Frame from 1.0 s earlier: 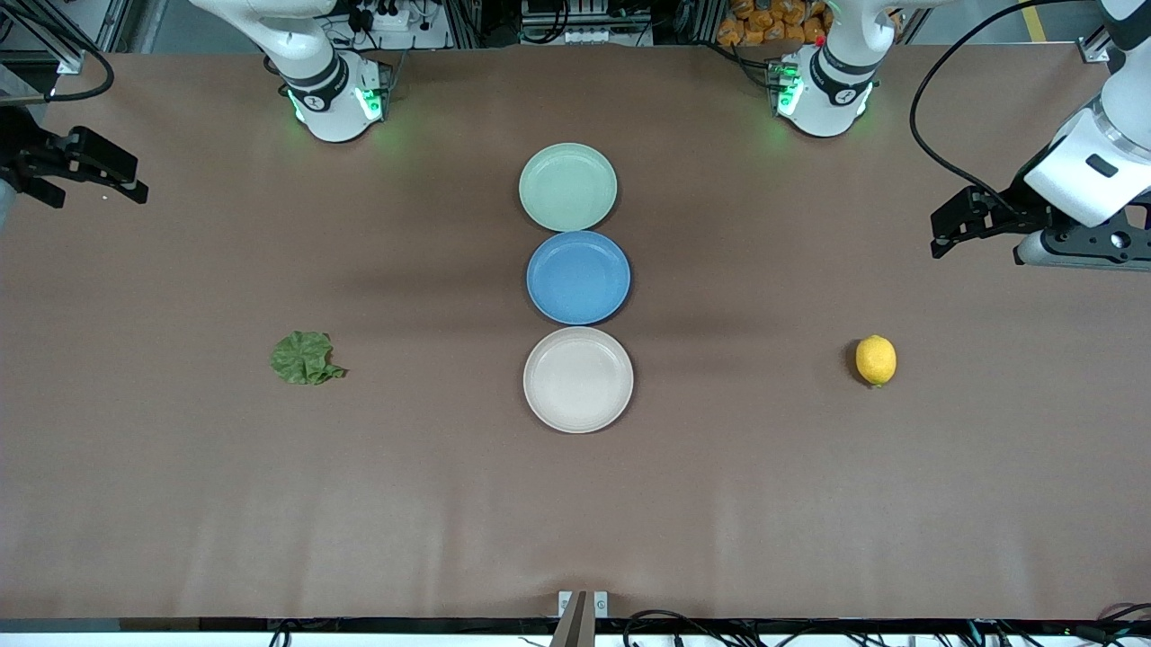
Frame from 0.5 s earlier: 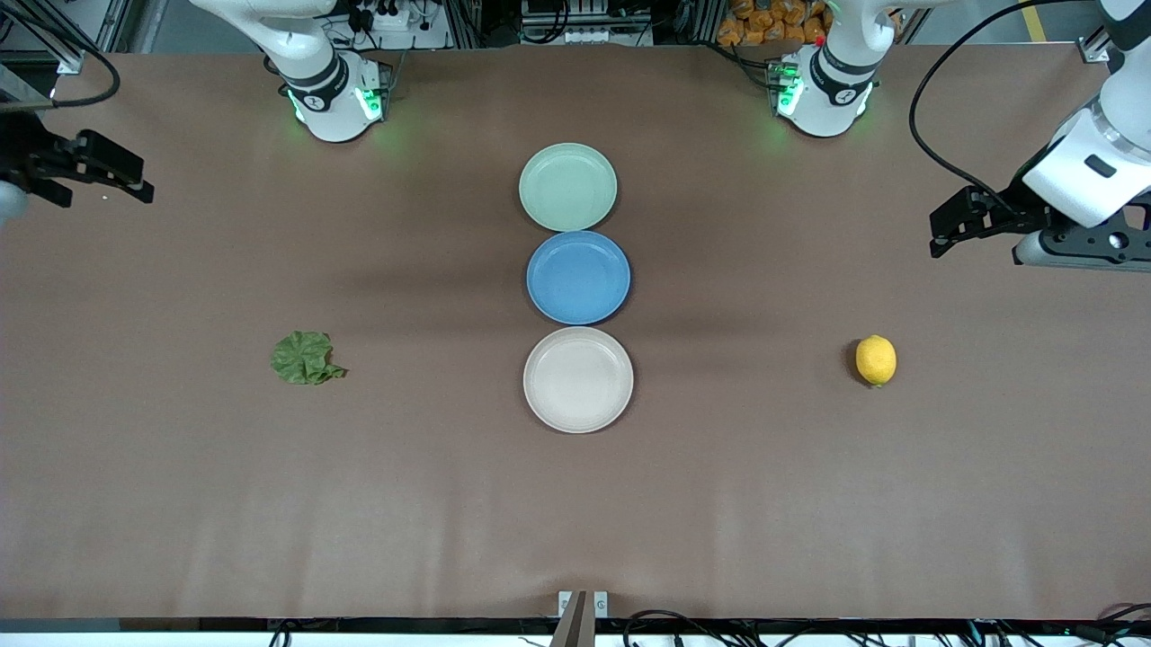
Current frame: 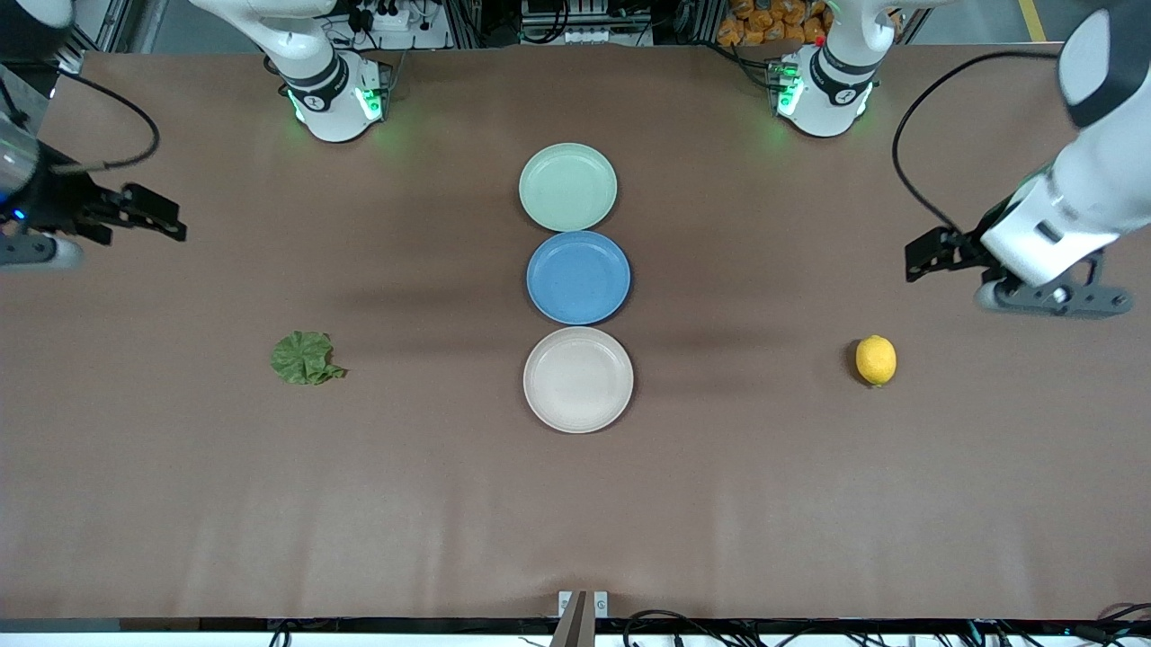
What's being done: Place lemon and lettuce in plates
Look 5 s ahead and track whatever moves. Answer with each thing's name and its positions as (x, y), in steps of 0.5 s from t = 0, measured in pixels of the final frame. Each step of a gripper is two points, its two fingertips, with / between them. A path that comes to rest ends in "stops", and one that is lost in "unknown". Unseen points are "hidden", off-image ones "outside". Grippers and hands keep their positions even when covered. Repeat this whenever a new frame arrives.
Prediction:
yellow lemon: (876, 359) (876, 359) (876, 359) (870, 361) (798, 361) (705, 360) (613, 360) (585, 372) stops
green lettuce leaf: (306, 358) (306, 358) (306, 358) (306, 358) (304, 358) (303, 358) (301, 358) (290, 330) (334, 296) (428, 257) (494, 220)
robot's left gripper: (910, 277)/(980, 282) (861, 325)/(920, 329) (852, 347)/(903, 353) (847, 358)/(887, 365) (833, 366)/(869, 371) (685, 345)/(720, 336) (573, 354)/(603, 338) (561, 375)/(599, 351) (587, 383)/(627, 358) (656, 404)/(698, 380) (735, 397)/(781, 378)
robot's right gripper: (115, 239)/(182, 235) (198, 296)/(254, 293) (245, 329)/(294, 328) (262, 352)/(308, 352) (272, 358)/(314, 357) (289, 362)/(306, 361) (297, 360)/(298, 360) (274, 325)/(275, 325) (326, 289)/(327, 290) (430, 238)/(432, 239) (488, 207)/(489, 208)

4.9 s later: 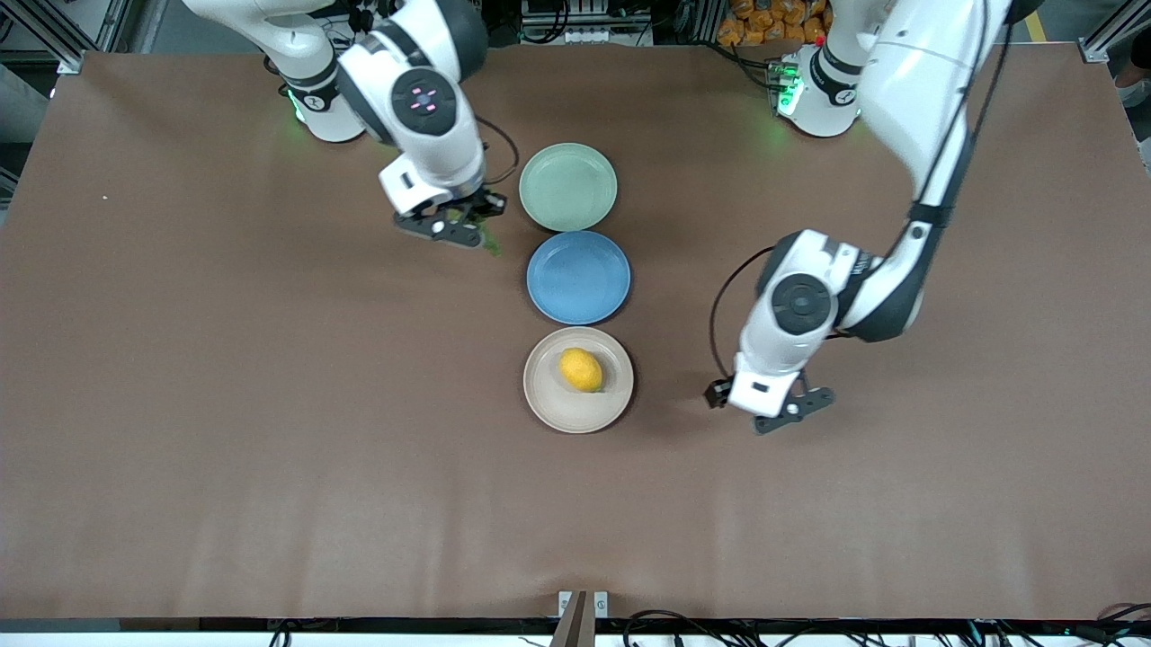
green lettuce leaf: (477, 228) (535, 199) (555, 192) (572, 186) (567, 190) stops
robot's left gripper: (720, 402)/(765, 382) (756, 384)/(805, 370) (814, 363)/(868, 358) (867, 329)/(927, 328) (935, 263)/(1008, 261) (951, 255)/(1028, 252) (945, 240)/(1022, 238) (935, 235)/(1013, 234) stops
robot's right gripper: (471, 213)/(472, 214) (530, 189)/(531, 190) (563, 162)/(564, 163) (573, 173)/(574, 173) (562, 177)/(580, 183) (533, 151)/(579, 166) (483, 133)/(538, 147) (395, 164)/(459, 175) (245, 211)/(313, 216) (148, 235)/(217, 233) (118, 243)/(187, 241)

